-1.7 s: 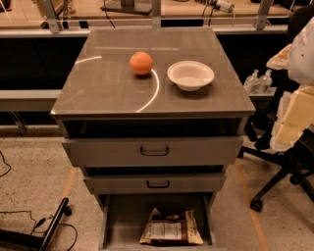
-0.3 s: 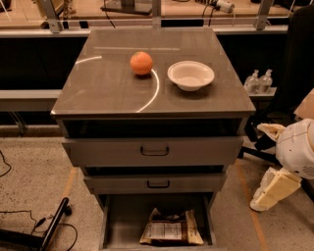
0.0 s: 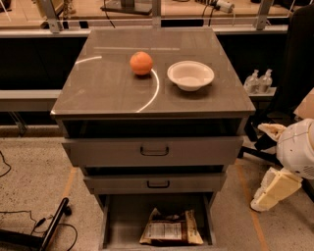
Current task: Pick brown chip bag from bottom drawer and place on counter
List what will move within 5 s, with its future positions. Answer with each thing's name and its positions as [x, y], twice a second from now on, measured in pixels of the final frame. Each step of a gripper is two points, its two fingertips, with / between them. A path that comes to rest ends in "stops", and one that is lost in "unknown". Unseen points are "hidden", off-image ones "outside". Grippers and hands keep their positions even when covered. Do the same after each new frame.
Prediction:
robot gripper: [259, 126]/[256, 207] [246, 139]/[239, 214] [229, 163]/[221, 234] [217, 183]/[208, 249] [218, 181]/[208, 248] [208, 187]/[199, 249] [197, 193]/[191, 249] [189, 191]/[181, 248] [186, 192]/[177, 247] [187, 194]/[177, 247] [184, 200]/[174, 249]

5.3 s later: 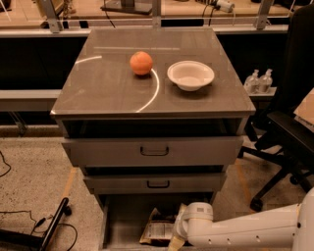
robot gripper: [182, 204]/[172, 249] [178, 205]/[167, 249] [177, 205]/[165, 248] [177, 203]/[164, 245] [177, 202]/[164, 243] [176, 201]/[164, 241] [176, 202]/[165, 242] [175, 204]/[164, 243] [173, 206]/[163, 245] [170, 212]/[161, 241] [168, 217]/[161, 238]

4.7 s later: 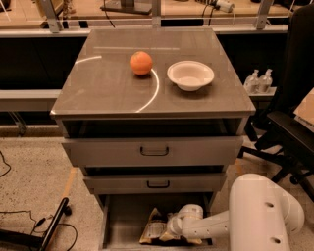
brown chip bag: [171, 228] [171, 228] [171, 227] [171, 227] [171, 227] [173, 224] [180, 221] [189, 218] [198, 215] [206, 214] [214, 213]
robot gripper: [169, 215]/[161, 239] [168, 218]/[161, 237] [167, 219]/[161, 236] [167, 220]/[161, 236] [167, 219]/[162, 234] [169, 217]/[165, 230] [175, 214]/[171, 226] [184, 213]/[180, 224] [193, 210]/[190, 222] [200, 209]/[197, 220] [207, 208]/[204, 221]

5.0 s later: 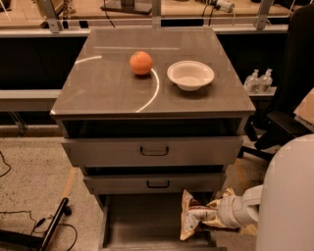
brown chip bag: [214, 213] [218, 212] [221, 210] [222, 205] [221, 193] [219, 175] [217, 159] [208, 143] [189, 132] [174, 122] [165, 107]
robot gripper: [207, 208]/[204, 221] [211, 207]/[208, 220] [213, 205]/[210, 218] [213, 200]/[211, 213] [210, 189]/[210, 202] [208, 172]/[209, 185] [206, 157]/[209, 171] [197, 143]/[204, 156] [179, 132]/[186, 145] [165, 122]/[173, 135] [158, 106]/[167, 118]

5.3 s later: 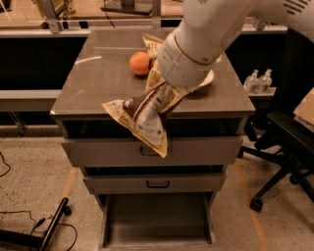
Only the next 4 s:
brown chip bag: [156, 90] [138, 68] [118, 51] [104, 48] [92, 46] [87, 47] [82, 48] [82, 56] [85, 74]
robot gripper: [149, 89]/[158, 100] [131, 66]/[142, 77] [111, 48]/[122, 58] [96, 46]/[108, 55] [84, 45]/[96, 54] [80, 46]/[91, 55] [75, 46]/[86, 55] [65, 43]/[88, 62] [44, 30]/[102, 76]

